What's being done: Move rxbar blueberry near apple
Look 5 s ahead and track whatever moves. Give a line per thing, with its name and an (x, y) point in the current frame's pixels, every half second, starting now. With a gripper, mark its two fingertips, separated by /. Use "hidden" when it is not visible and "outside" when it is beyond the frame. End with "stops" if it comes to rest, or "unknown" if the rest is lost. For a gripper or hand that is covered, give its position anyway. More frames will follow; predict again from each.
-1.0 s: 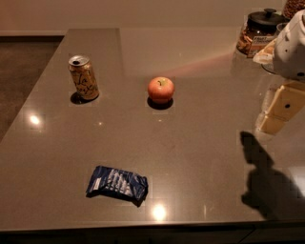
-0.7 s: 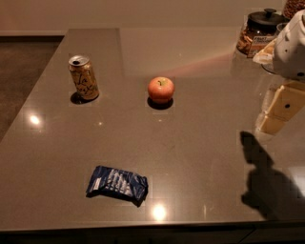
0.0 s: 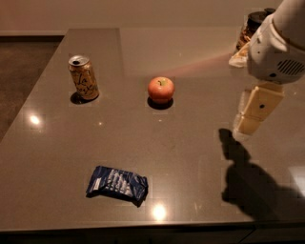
blue RXBAR snack bar: (118, 184) (118, 184) (118, 184) (118, 184) (118, 184) (118, 185) (118, 187) (118, 189) (119, 190) (128, 180) (155, 150)
robot gripper: (231, 63)/(239, 138) (197, 81)/(209, 159) (173, 102)/(187, 184) (152, 122)/(165, 206) (137, 132)/(146, 217) (126, 142)/(132, 219) (121, 157)/(125, 210) (115, 172)/(117, 201) (114, 178)/(115, 199) (123, 168)/(124, 188) (150, 140)/(150, 158)

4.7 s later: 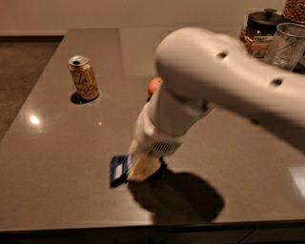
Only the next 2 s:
blue RXBAR snack bar: (137, 169) (164, 141) (178, 127) (185, 122) (187, 120)
robot gripper: (132, 157)/(133, 178) (159, 131)/(159, 148) (174, 118)/(173, 134) (181, 111)/(179, 128) (184, 104)/(180, 125)

